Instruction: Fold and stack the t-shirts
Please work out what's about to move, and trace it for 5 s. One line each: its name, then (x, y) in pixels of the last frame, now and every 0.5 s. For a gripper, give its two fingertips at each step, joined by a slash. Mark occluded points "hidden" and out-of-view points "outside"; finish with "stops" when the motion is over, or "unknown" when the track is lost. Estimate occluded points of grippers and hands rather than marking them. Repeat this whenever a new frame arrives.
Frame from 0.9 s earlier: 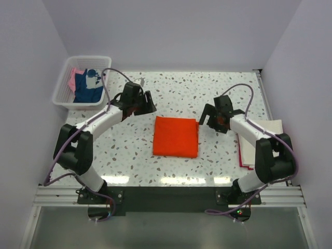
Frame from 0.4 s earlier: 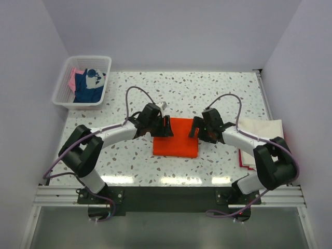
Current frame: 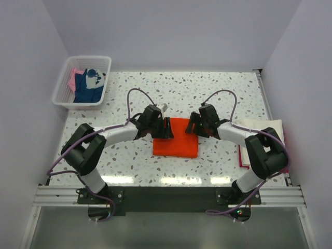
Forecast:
folded orange t-shirt: (176, 137) (176, 137) (189, 135) (207, 129) (226, 122) (246, 116) (260, 111) (265, 111) (263, 122) (262, 134) (261, 141)
robot's left gripper: (166, 137)/(173, 137) (166, 137)/(174, 137) (168, 129)/(175, 129) (169, 123)/(177, 123) (170, 122)/(178, 122) (171, 122)/(179, 123) (171, 122)/(179, 123) (171, 122)/(179, 123) (172, 123)/(179, 123) (171, 128)/(179, 129) (166, 122)/(174, 123)
robot's right gripper: (186, 131)/(197, 134) (190, 135)/(190, 135) (205, 137)/(205, 137) (224, 119)/(224, 119) (246, 108)/(246, 108) (261, 109)/(261, 109) (273, 103)/(273, 103) (280, 101)/(280, 101) (279, 116)/(279, 116) (261, 140)/(275, 156) (230, 122)/(247, 133)

